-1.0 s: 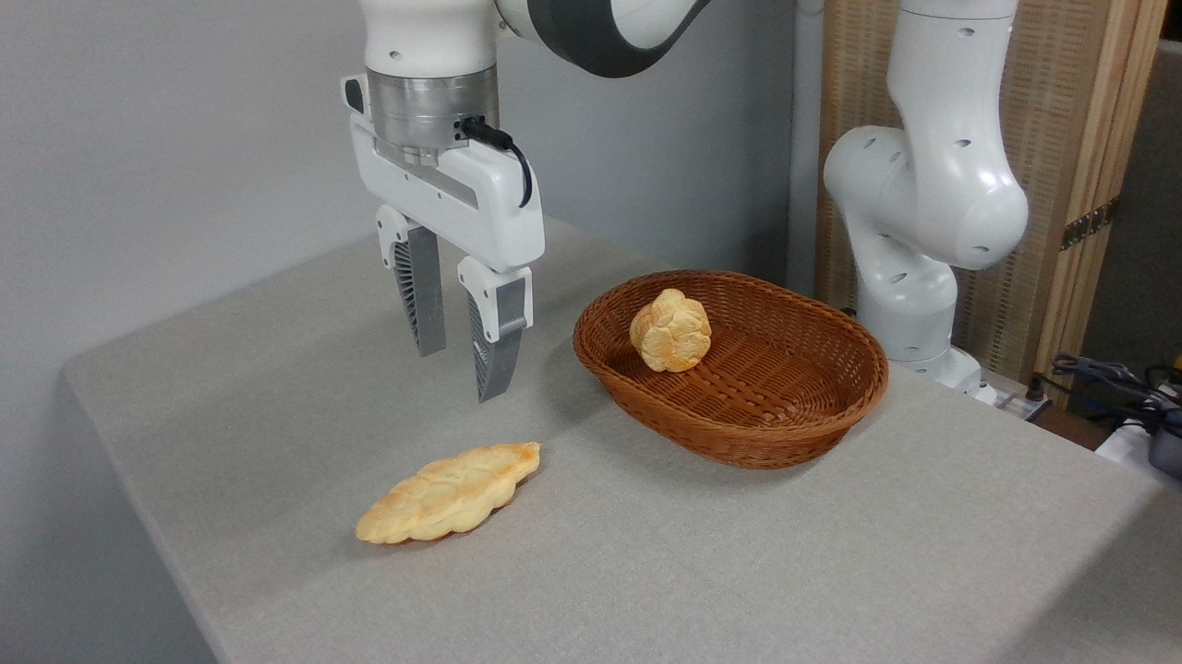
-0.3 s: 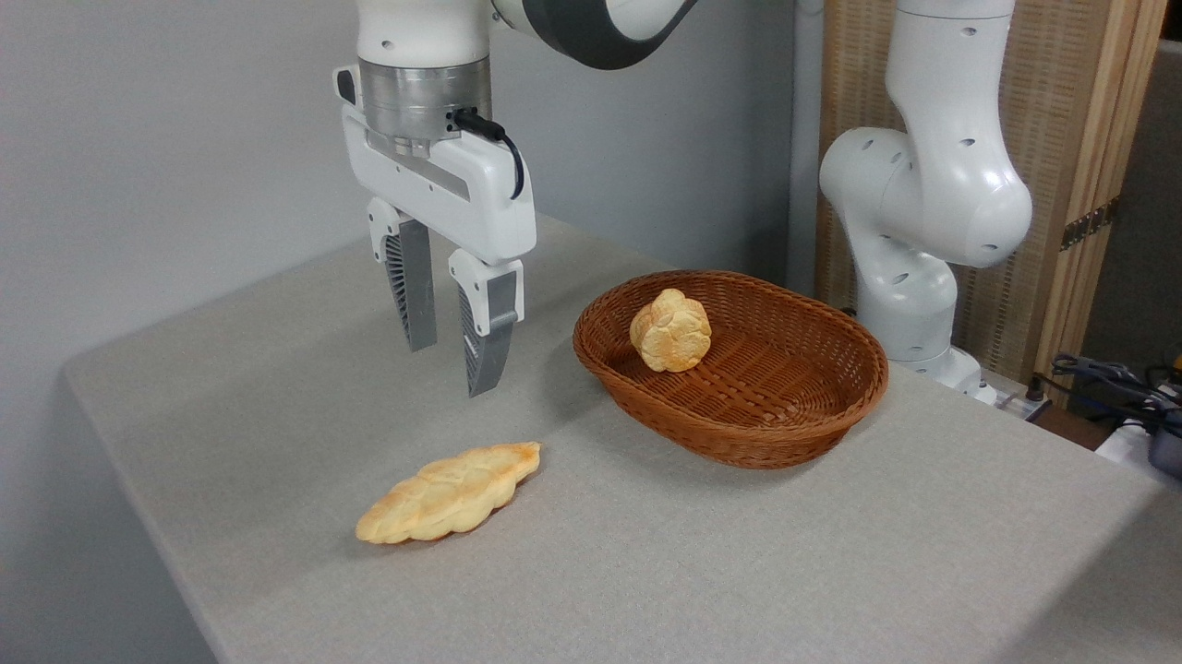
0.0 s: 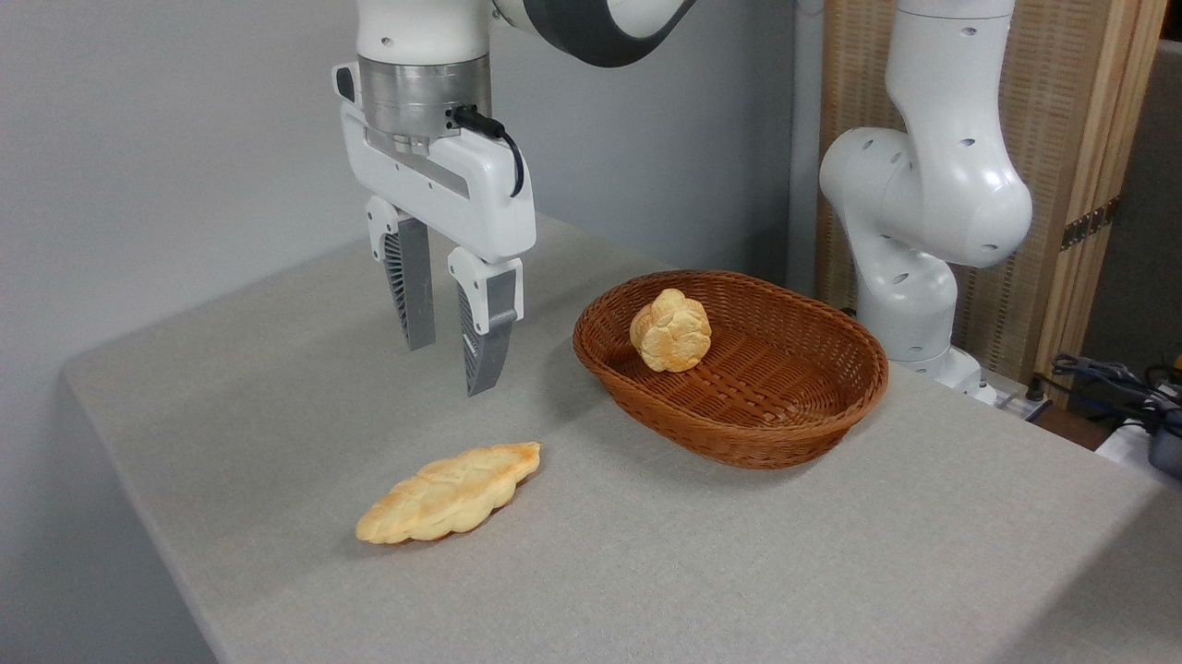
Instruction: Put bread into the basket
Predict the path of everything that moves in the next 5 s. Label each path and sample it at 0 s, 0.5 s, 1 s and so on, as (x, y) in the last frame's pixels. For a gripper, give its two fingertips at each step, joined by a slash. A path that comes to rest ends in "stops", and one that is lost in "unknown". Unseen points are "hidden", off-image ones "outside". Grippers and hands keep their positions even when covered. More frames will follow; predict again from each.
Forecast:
robot gripper: (421, 345)/(480, 391) (419, 345)/(480, 389) (421, 345)/(482, 391) (419, 347)/(478, 391) (416, 360)/(474, 406) (410, 408)/(462, 456) (432, 448)/(476, 497) (439, 466)/(476, 513) (442, 482)/(478, 528) (444, 491)/(476, 533) (443, 487)/(469, 521)

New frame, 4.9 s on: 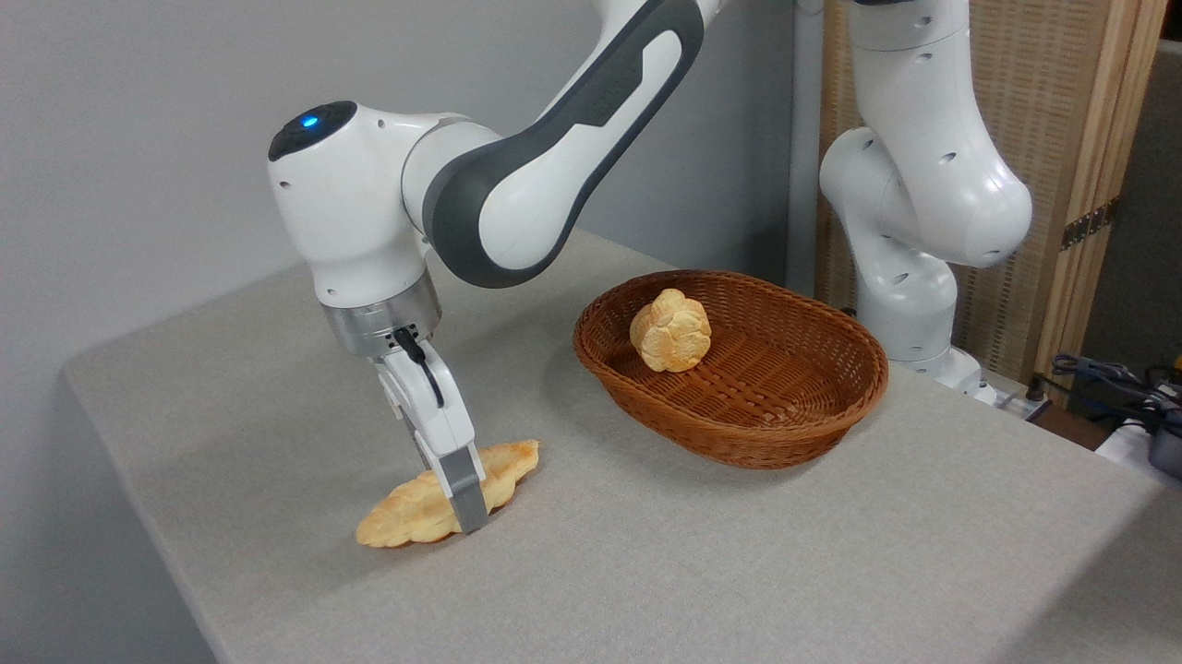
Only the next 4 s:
long golden bread: (447, 494) (428, 461) (456, 421) (551, 370) (647, 319) (692, 317) (704, 346) (709, 359) (709, 360)
robot gripper: (447, 494)/(473, 529) (430, 456)/(452, 487) (458, 414)/(480, 441) (553, 366)/(580, 391) (649, 318)/(680, 341) (683, 297)/(721, 323) (677, 294)/(723, 325) (584, 300)/(639, 339) (496, 318)/(550, 362)

